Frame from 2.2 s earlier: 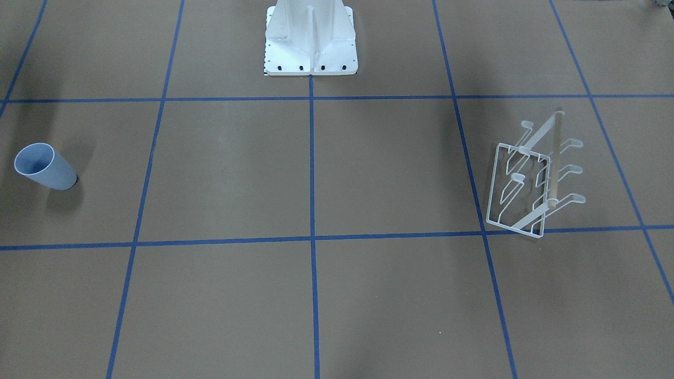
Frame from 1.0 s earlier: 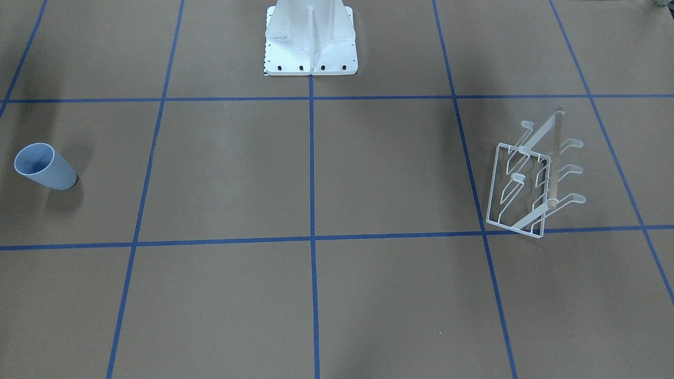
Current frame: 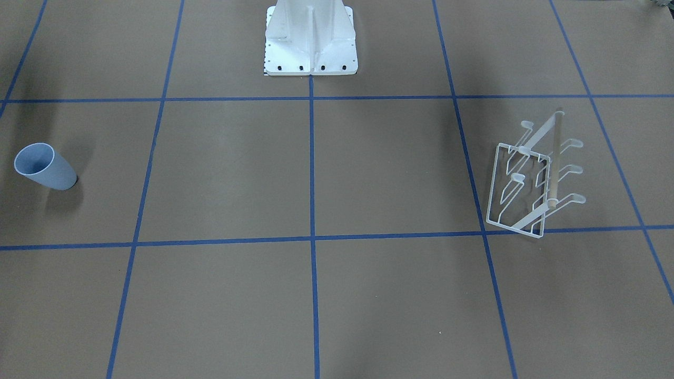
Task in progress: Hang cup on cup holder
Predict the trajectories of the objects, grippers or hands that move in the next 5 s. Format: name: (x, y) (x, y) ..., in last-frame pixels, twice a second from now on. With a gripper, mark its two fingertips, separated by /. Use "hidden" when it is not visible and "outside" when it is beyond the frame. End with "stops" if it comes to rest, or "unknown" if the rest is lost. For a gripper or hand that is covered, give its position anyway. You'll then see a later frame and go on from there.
light blue cup: (46, 166) (46, 166) (46, 166) (46, 166) (46, 166) (46, 166) (47, 166) (48, 166) (47, 162) (47, 152) (60, 136)
robot's left gripper: outside outside outside outside outside outside outside outside outside outside outside/(671, 147)
robot's right gripper: outside outside outside (8, 150)/outside (23, 162)/outside (34, 162)/outside (44, 161)/(8, 175) (45, 164)/(19, 175) (35, 169)/(33, 170) (27, 159)/(25, 160) (38, 151)/(36, 152)

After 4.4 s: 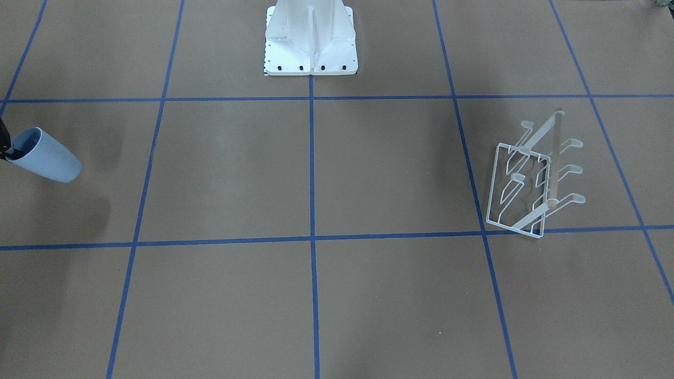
light blue cup: (44, 155) (58, 139) (72, 122) (90, 93) (117, 64) (144, 36) (175, 22) (206, 11) (238, 1) (244, 0) (246, 0)
robot's left gripper: outside outside (611, 153)/(575, 142) (475, 118)/(447, 94) (384, 82)/(364, 48) (325, 40)/outside (291, 14)/outside (285, 7)/outside outside (279, 1)/outside (276, 2)/outside
robot's right gripper: (27, 161)/(25, 162) (35, 154)/(34, 155) (55, 127)/(54, 128) (75, 95)/(74, 97) (95, 68)/(95, 70) (129, 46)/(129, 49) (164, 27)/(164, 29) (196, 8)/(196, 11) outside outside outside

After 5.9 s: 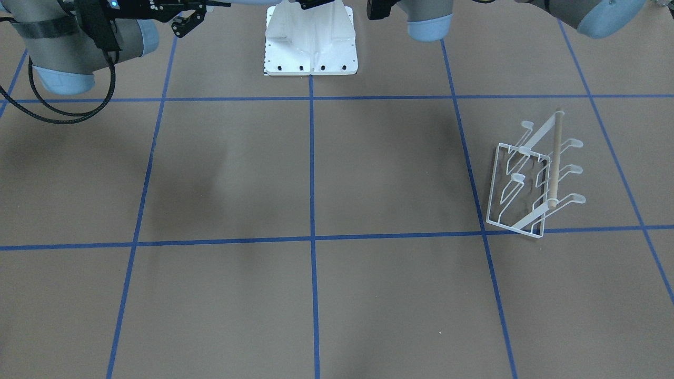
light blue cup: (251, 0) hidden hidden hidden (263, 2) (305, 33) (375, 87) (445, 140) (507, 162) (524, 165) (541, 169)
robot's left gripper: outside outside outside outside (278, 1)/outside (318, 38)/(312, 2) (378, 101)/(363, 73) (457, 155)/(429, 139) (552, 155)/(516, 147) (586, 153)/(549, 149) (583, 162)/(548, 161)
robot's right gripper: outside outside outside outside/(225, 6) outside/(199, 43) (127, 71)/(129, 115) (44, 182)/(12, 211) outside outside outside outside

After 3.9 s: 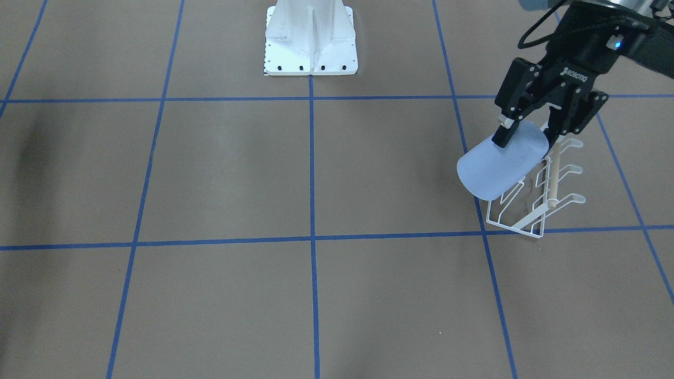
light blue cup: (502, 161) (519, 165) (536, 168) (546, 171) (536, 173) (529, 175) (527, 176) (519, 180) (511, 185) stops
robot's left gripper: (529, 158)/(495, 148) (584, 153)/(546, 148) (585, 158)/(550, 157) (571, 167)/(536, 166) (560, 170)/(526, 169) (552, 172)/(519, 172) (549, 174)/(517, 174) (552, 172)/(512, 172) (572, 169)/(528, 167) outside/(626, 155) outside

